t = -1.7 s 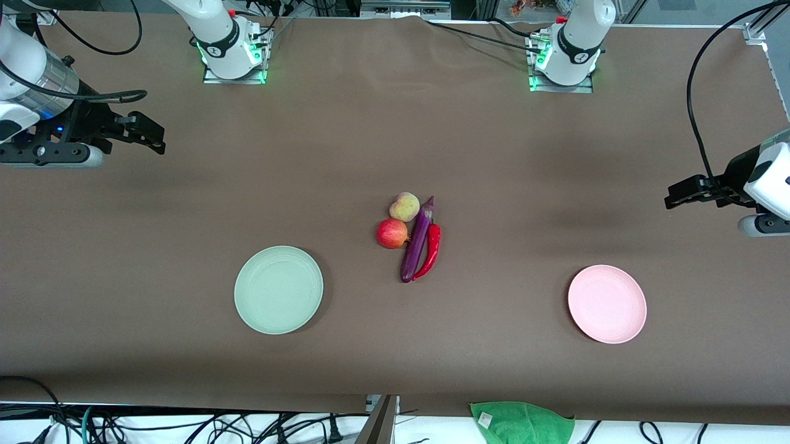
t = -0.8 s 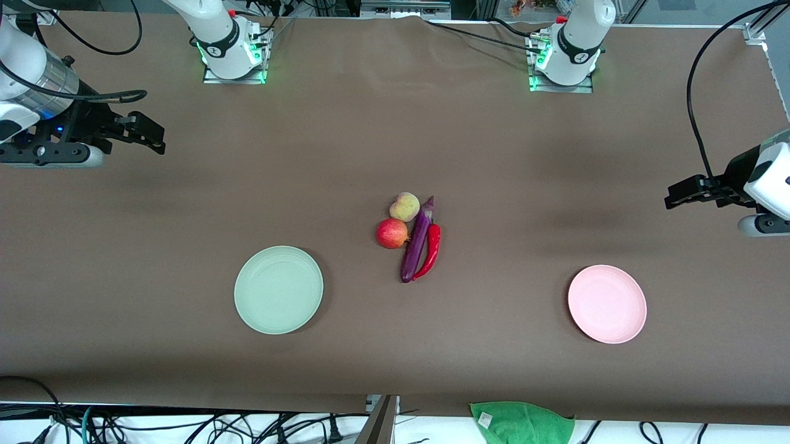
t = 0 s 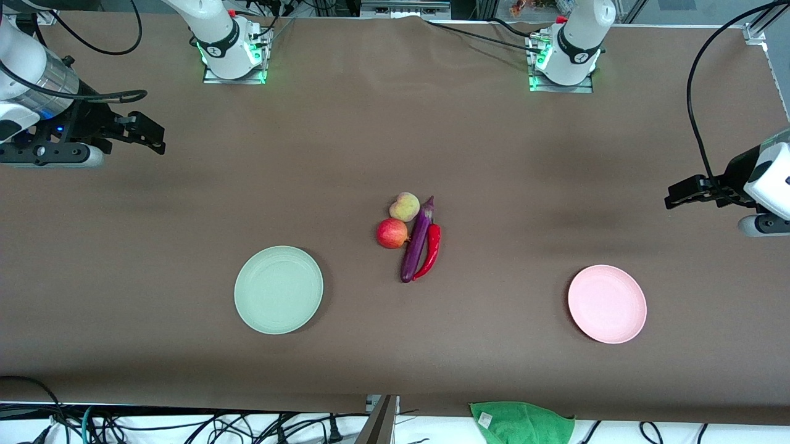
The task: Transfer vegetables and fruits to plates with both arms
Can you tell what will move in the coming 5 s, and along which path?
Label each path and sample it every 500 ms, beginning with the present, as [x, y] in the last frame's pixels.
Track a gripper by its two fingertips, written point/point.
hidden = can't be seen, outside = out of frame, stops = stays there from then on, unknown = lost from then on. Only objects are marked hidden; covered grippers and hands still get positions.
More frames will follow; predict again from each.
robot's left gripper: [668, 203]/[715, 201] [668, 203]/[715, 201] [667, 202]/[714, 200] [663, 201]/[710, 199] [666, 200]/[713, 198] [668, 200]/[715, 198] [658, 217]/[701, 216] [580, 268]/[618, 271] [515, 281]/[550, 286] [463, 267]/[497, 272] [435, 258]/[467, 263]

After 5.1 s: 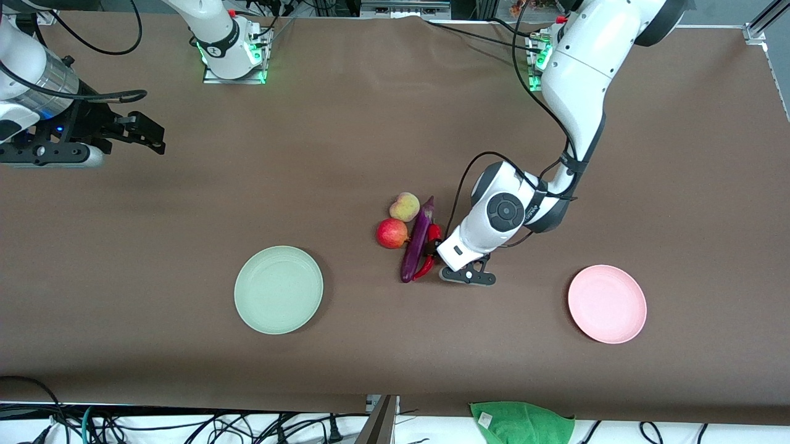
red chili pepper: [431, 250] [430, 250] [430, 249] [430, 249] [437, 255] [446, 262] [517, 284] [588, 297] [615, 300] stops
robot's left gripper: [433, 256]/[465, 261] [428, 252]/[459, 256] [423, 250]/[454, 253] [425, 247]/[456, 250] [433, 248]/[447, 250] [442, 255]/[451, 256] [511, 281]/[521, 282] [597, 295]/[608, 297] [610, 295]/[620, 296] [613, 296]/[623, 298] [610, 300]/[630, 302]
robot's right gripper: [113, 150]/[161, 150] [113, 150]/[161, 150] [113, 150]/[161, 150] [113, 150]/[161, 150] [113, 150]/[161, 150] [113, 150]/[161, 150] [114, 150]/[162, 151] [154, 167]/[199, 165] [254, 215]/[293, 212] [346, 237]/[379, 245] [369, 233]/[401, 242]

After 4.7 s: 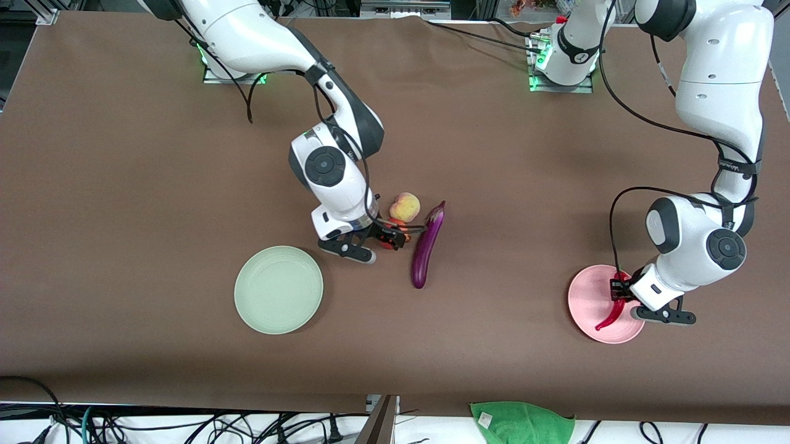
purple eggplant: [426, 247] [426, 247] [426, 247] [426, 247] [426, 247] [426, 247] [426, 247] [426, 247] [426, 247] [426, 247] [443, 252]
red pomegranate: [393, 233] [393, 233] [393, 233] [393, 233] [387, 241] [343, 253] [302, 266] [264, 279] [272, 280] stops
robot's left gripper: [613, 298]/[625, 299] [612, 303]/[643, 306] [628, 276]/[665, 281] [661, 238]/[706, 244] [627, 235]/[670, 237] [546, 231]/[585, 230] [474, 237]/[510, 239] [431, 245]/[464, 248] [415, 244]/[447, 249] [413, 242]/[444, 247] [421, 251]/[435, 252]
robot's right gripper: [362, 237]/[394, 246] [372, 231]/[403, 239] [372, 231]/[403, 239] [377, 232]/[403, 239] [374, 237]/[400, 244] [330, 250]/[359, 256] [258, 275]/[288, 275] [248, 282]/[277, 280] [248, 282]/[282, 280] [268, 275]/[302, 275] [313, 255]/[346, 259]

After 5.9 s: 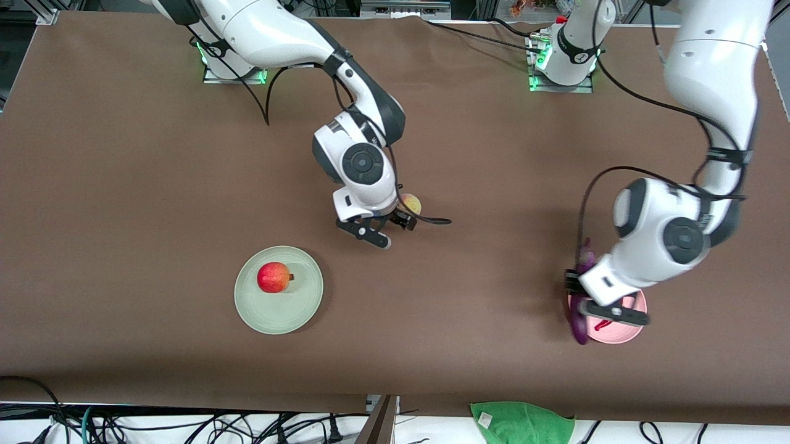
purple eggplant: [580, 294] [596, 287] stops
yellow-pink peach: [405, 208] [405, 209] [391, 219] [365, 236] [317, 263] [301, 280] [304, 283] stops
robot's left gripper: [572, 291]/[587, 294] [600, 287]/[614, 289] [589, 285]/[603, 287] [597, 292]/[623, 295] [618, 278]/[657, 283] [668, 230]/[718, 234] [676, 183]/[726, 182] [671, 182]/[719, 181] [674, 185]/[722, 184] stops
robot's right gripper: [373, 211]/[403, 225] [388, 198]/[413, 216] [393, 201]/[416, 218] [360, 224]/[384, 236] [285, 264]/[313, 268] [284, 279]/[312, 282] [286, 282]/[315, 284] [281, 280]/[315, 282] [263, 272]/[299, 276] [201, 230]/[244, 229] [124, 182]/[172, 175]

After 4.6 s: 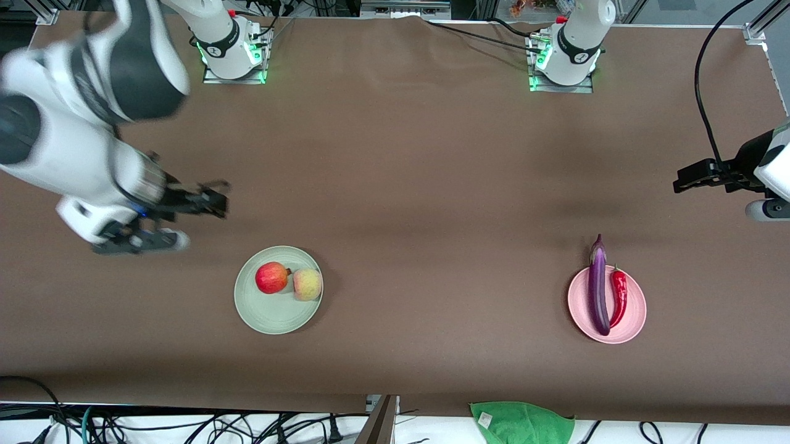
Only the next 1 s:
robot's right gripper: [179, 218]/[224, 215] [119, 176]/[167, 168] [111, 156]/[158, 147]

